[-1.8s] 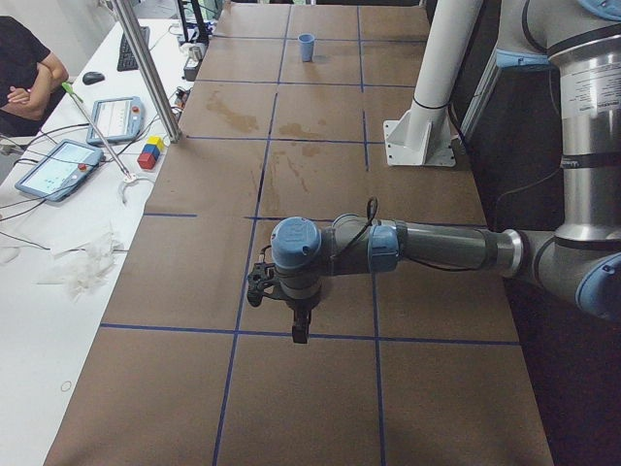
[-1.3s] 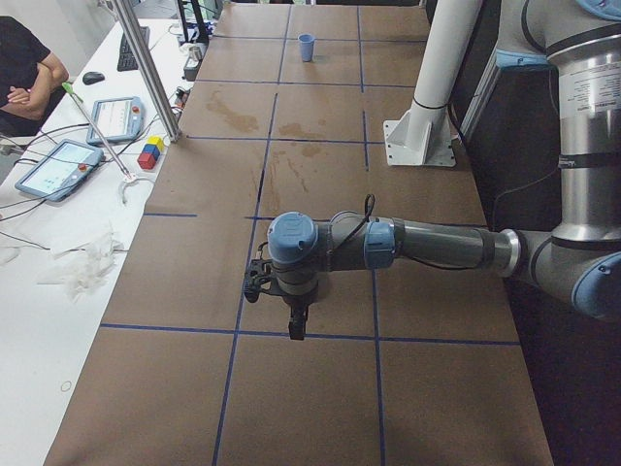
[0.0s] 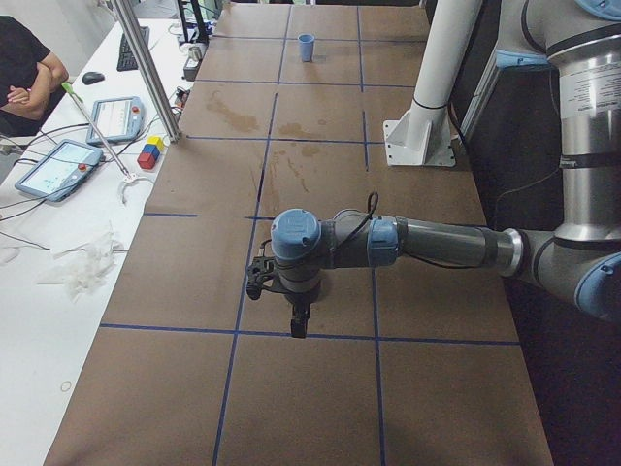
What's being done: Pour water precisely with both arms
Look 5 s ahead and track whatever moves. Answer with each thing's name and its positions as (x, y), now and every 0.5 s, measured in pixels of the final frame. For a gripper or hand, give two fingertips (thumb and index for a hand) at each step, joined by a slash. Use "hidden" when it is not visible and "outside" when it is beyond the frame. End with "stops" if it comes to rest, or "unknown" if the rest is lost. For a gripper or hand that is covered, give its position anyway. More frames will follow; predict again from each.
light green bowl: hidden hidden hidden (299, 274) (299, 274) (299, 274) (299, 274) (294, 254) (288, 233) (292, 201) (302, 162)
human hand on the left: (12, 88)/(25, 95) (12, 88)/(25, 95) (12, 88)/(25, 95) (12, 88)/(25, 95) (12, 88)/(25, 95) (12, 88)/(25, 95) (12, 86)/(25, 94) (12, 87)/(26, 95) (12, 87)/(26, 95) (17, 91)/(28, 99) (25, 96)/(30, 106)
robot's left gripper: (303, 331)/(308, 296) (304, 335)/(309, 299) (303, 308)/(309, 277) (302, 303)/(306, 274) (299, 294)/(301, 268) (300, 293)/(301, 274) (300, 293)/(300, 279) (297, 281)/(297, 280) (286, 255)/(286, 254) (290, 205)/(290, 204) (306, 163)/(306, 163)

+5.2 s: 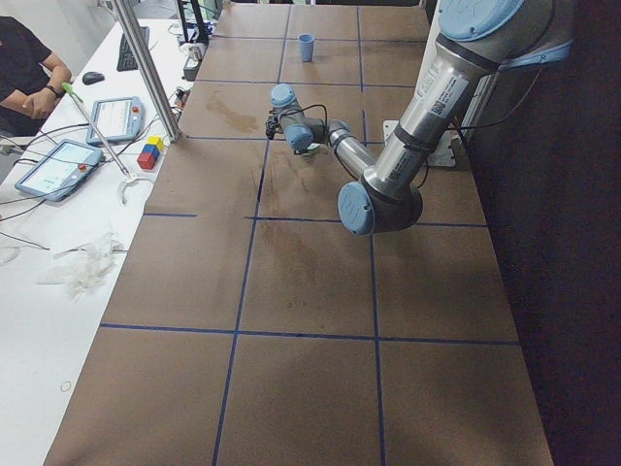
light green bowl: (307, 146) (304, 142) (302, 139) (300, 136) stops
human hand on the left: (28, 98)/(31, 109) outside outside outside (27, 130)/(29, 136) (25, 127)/(26, 133) (21, 122)/(22, 129) (17, 117)/(18, 125) (42, 99)/(46, 108) (56, 91)/(61, 98) (60, 91)/(65, 94)
robot's left gripper: (306, 154)/(306, 153) (300, 143)/(300, 142) (298, 143)/(299, 142) (299, 146)/(299, 143) (299, 143)/(301, 125) (304, 138)/(305, 117) stops
robot's right gripper: (334, 3)/outside (333, 3)/outside (333, 4)/outside (333, 4)/outside (329, 6)/(324, 1) (325, 16)/(322, 10) (321, 30)/(320, 23) (319, 41)/(320, 32) (319, 45)/(320, 35) (317, 50)/(317, 39) (314, 54)/(315, 43)

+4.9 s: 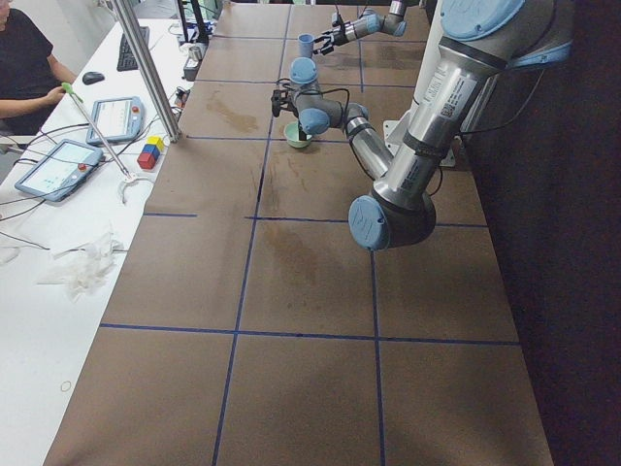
blue cup: (307, 48) (307, 48) (307, 48) (307, 48) (307, 48) (305, 47) (303, 46) (298, 47) (290, 50) (283, 53) (287, 68)
robot's right gripper: (315, 53)/(315, 42) (313, 54)/(314, 44) (311, 54)/(312, 44) (307, 54)/(309, 44) (305, 54)/(307, 44) (302, 54)/(305, 44) (301, 52)/(303, 42) (294, 47)/(296, 37) (289, 49)/(288, 39) (279, 60)/(277, 49) (285, 81)/(282, 67)

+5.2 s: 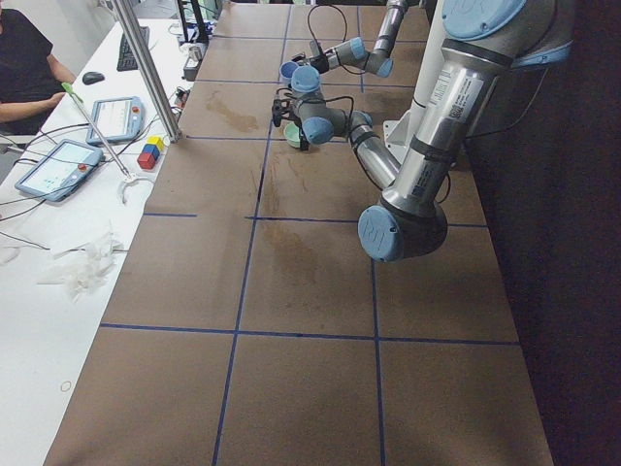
blue cup: (289, 75) (290, 82) (292, 89) (293, 96) (291, 97) (290, 97) (291, 95) (291, 92) (294, 92) (298, 92) (301, 89)
robot's right gripper: (289, 87)/(285, 72) (294, 96)/(289, 79) (296, 102)/(290, 84) (295, 109)/(289, 92) (295, 110)/(288, 94) (294, 107)/(287, 94) (295, 106)/(288, 94) (295, 103)/(288, 94) (296, 107)/(290, 92) stops

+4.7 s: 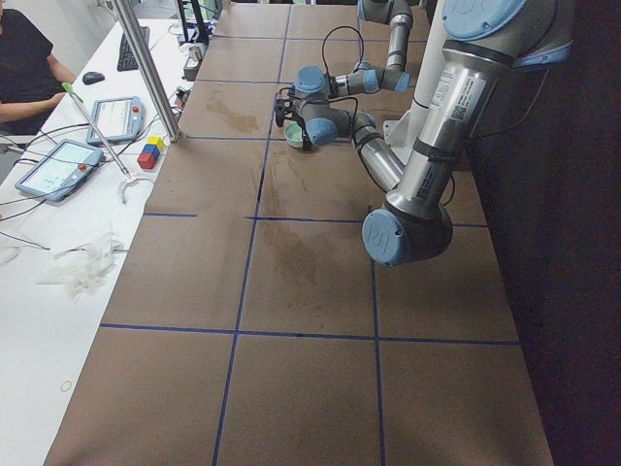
blue cup: (299, 92) (302, 87) (305, 76) (306, 61) (306, 51) (305, 49) stops
robot's right gripper: (296, 107)/(293, 88) (296, 104)/(295, 90) (298, 94)/(298, 83) (300, 72)/(300, 63) (304, 52)/(304, 43) stops

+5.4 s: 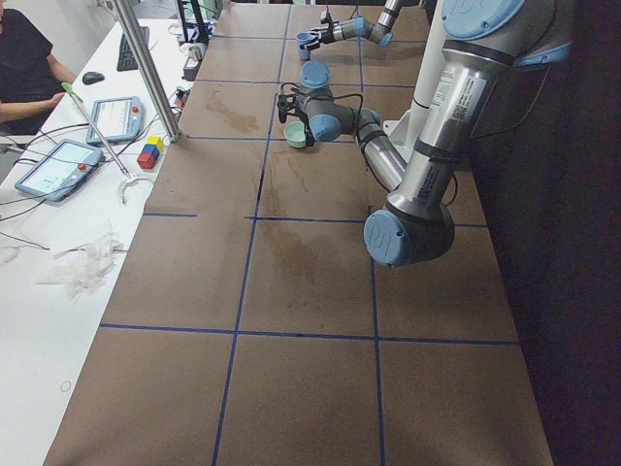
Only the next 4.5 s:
robot's left gripper: (309, 145)/(308, 122) (309, 145)/(308, 122) (309, 145)/(308, 122) (309, 146)/(309, 124) (311, 148)/(310, 127) (310, 146)/(309, 126) (305, 143)/(304, 125) (304, 148)/(302, 134) (304, 148)/(303, 140) (304, 148)/(304, 143)
robot's right gripper: (301, 48)/(303, 38) (303, 45)/(305, 35) (303, 39)/(305, 30) (304, 33)/(306, 25) (299, 29)/(301, 19) (292, 21)/(293, 12) (291, 5)/outside outside outside outside

